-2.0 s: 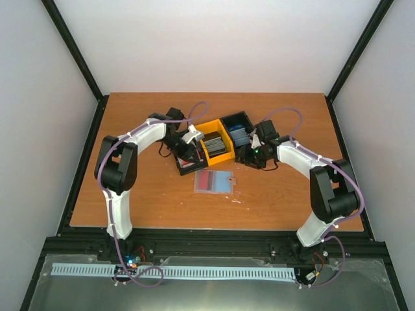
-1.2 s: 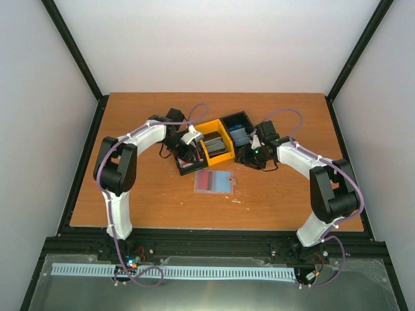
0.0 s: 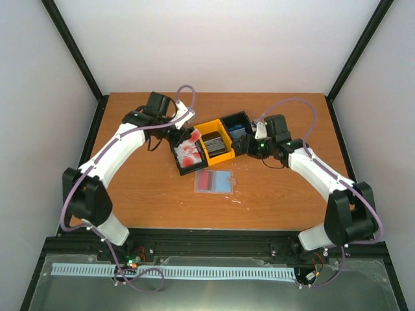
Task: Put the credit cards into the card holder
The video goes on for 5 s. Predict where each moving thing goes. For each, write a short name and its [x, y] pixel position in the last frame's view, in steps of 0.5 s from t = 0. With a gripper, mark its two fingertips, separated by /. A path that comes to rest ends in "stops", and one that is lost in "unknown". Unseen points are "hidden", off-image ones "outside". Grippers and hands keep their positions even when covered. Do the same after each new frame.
red and white credit card: [193, 138] [205, 127] [205, 125] [203, 123] [204, 123] [204, 124] [207, 133] [223, 175] [224, 181] [222, 180] [220, 179]
robot's left gripper: [190, 137]/[190, 137] [201, 118]/[201, 118] [199, 122]/[199, 122] [197, 122]/[197, 121] [199, 122]/[199, 122] [199, 122]/[199, 121] [197, 129]/[198, 119] [170, 166]/[185, 155] [179, 186]/[188, 182] [180, 176]/[186, 174] [180, 170]/[188, 167]
robot's right gripper: [232, 146]/[242, 149] [224, 119]/[229, 125] [214, 124]/[219, 134] [217, 125]/[220, 132] [209, 125]/[212, 131] [209, 123]/[209, 126] [208, 129]/[208, 129] [227, 177]/[227, 177] [224, 180]/[224, 180] [220, 178]/[220, 178] [220, 178]/[220, 178]

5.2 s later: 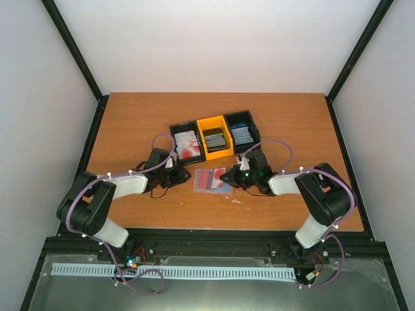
red and white credit card: [219, 178] [216, 178] [216, 180] [215, 180] [215, 180] [216, 179] [215, 179] [211, 179] [207, 180] stops
robot's left gripper: [183, 179]/[191, 175] [187, 182]/[195, 179] [189, 181]/[196, 178] [189, 181]/[196, 178] [189, 181]/[196, 178] [190, 181]/[197, 178] [191, 181]/[197, 178] [192, 181]/[197, 179] [192, 181]/[195, 180] [192, 181]/[197, 179] [183, 183]/[192, 179]
robot's right gripper: [220, 178]/[220, 178] [218, 179]/[218, 179] [219, 179]/[219, 179] [217, 180]/[218, 180] [218, 180]/[218, 180] [218, 180]/[218, 180] [218, 179]/[218, 180] [213, 179]/[213, 179] [211, 180]/[211, 180] [206, 181]/[208, 182] [210, 178]/[215, 181]

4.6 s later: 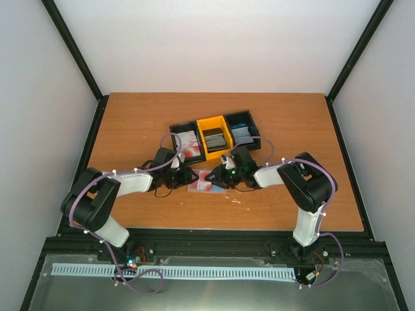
robot's left gripper: [188, 181]/[198, 177] [185, 182]/[194, 179] [189, 183]/[196, 180] [190, 183]/[195, 181] [190, 184]/[195, 182] [183, 179]/[190, 176] [168, 171]/[185, 164] [168, 175]/[184, 170] [179, 183]/[190, 178] [185, 181]/[195, 173] [190, 181]/[198, 173]
robot's right gripper: [205, 179]/[210, 182] [212, 180]/[215, 181] [208, 179]/[211, 180] [205, 178]/[208, 179] [201, 178]/[205, 179] [201, 167]/[208, 168] [215, 166]/[227, 167] [215, 166]/[231, 164] [215, 169]/[231, 168] [219, 171]/[235, 170] [216, 176]/[232, 175]

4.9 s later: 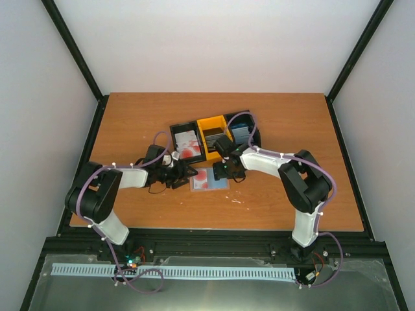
red and white credit card: [200, 179] [202, 179] [202, 176] [204, 177] [206, 177] [213, 176] hidden hidden hidden hidden hidden
pink card holder with clear sleeves: [209, 179] [211, 179] [212, 179] [213, 179] [214, 179] [216, 178] stops
robot's left gripper: [189, 181]/[198, 173] [192, 181]/[200, 173] [200, 171]/[208, 166] [201, 171]/[208, 167] [203, 171]/[210, 167] [209, 172]/[215, 169] [212, 173]/[218, 170] [216, 174]/[221, 171] [215, 177]/[218, 176] [216, 178]/[219, 178] [212, 173]/[218, 172]
robot's right gripper: [216, 176]/[232, 174] [213, 173]/[229, 174] [214, 176]/[230, 176] [219, 179]/[235, 177] [233, 173]/[243, 172] [231, 178]/[234, 178] [232, 179]/[233, 179] [232, 178]/[233, 178] [231, 175]/[231, 175] [226, 176]/[228, 176] [222, 176]/[229, 177]

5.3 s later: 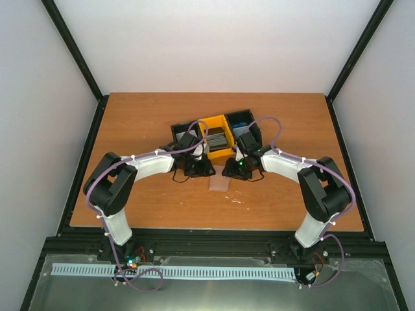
robot's left gripper: [208, 174]/[215, 173] [206, 179]/[214, 179] [207, 179]/[214, 178] [207, 179]/[214, 177] [203, 181]/[210, 178] [203, 181]/[209, 179] [201, 182]/[207, 180] [201, 183]/[207, 180] [202, 185]/[208, 181] [203, 183]/[209, 180] [205, 182]/[210, 179]
robot's right gripper: [222, 174]/[231, 176] [225, 171]/[229, 171] [221, 174]/[228, 175] [224, 173]/[230, 173] [221, 177]/[226, 177] [220, 174]/[227, 173] [222, 177]/[226, 176] [226, 177]/[227, 177] [225, 178]/[225, 178] [222, 177]/[223, 177] [221, 174]/[221, 174]

